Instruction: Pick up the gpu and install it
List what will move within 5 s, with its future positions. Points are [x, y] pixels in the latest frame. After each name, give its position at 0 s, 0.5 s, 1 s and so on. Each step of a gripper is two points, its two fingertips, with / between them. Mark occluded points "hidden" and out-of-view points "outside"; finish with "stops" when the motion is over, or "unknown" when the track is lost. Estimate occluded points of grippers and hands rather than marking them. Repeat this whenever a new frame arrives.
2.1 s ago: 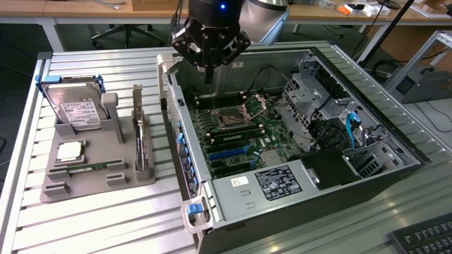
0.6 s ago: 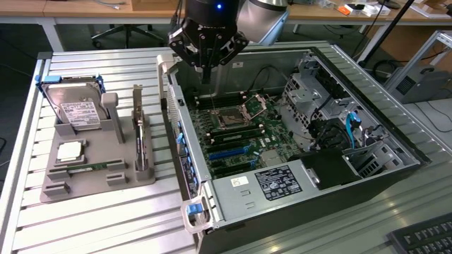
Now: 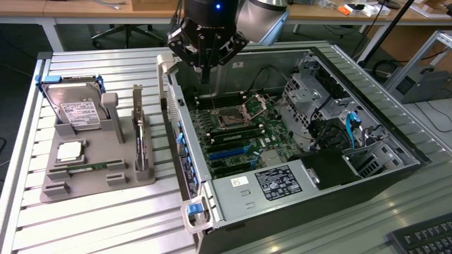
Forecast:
black robot gripper: [203, 84]/[207, 84] [202, 84]/[206, 84] [201, 84]/[205, 84] [198, 84]/[203, 84] [198, 84]/[202, 84] [197, 84]/[201, 84] [196, 84]/[200, 84] stops

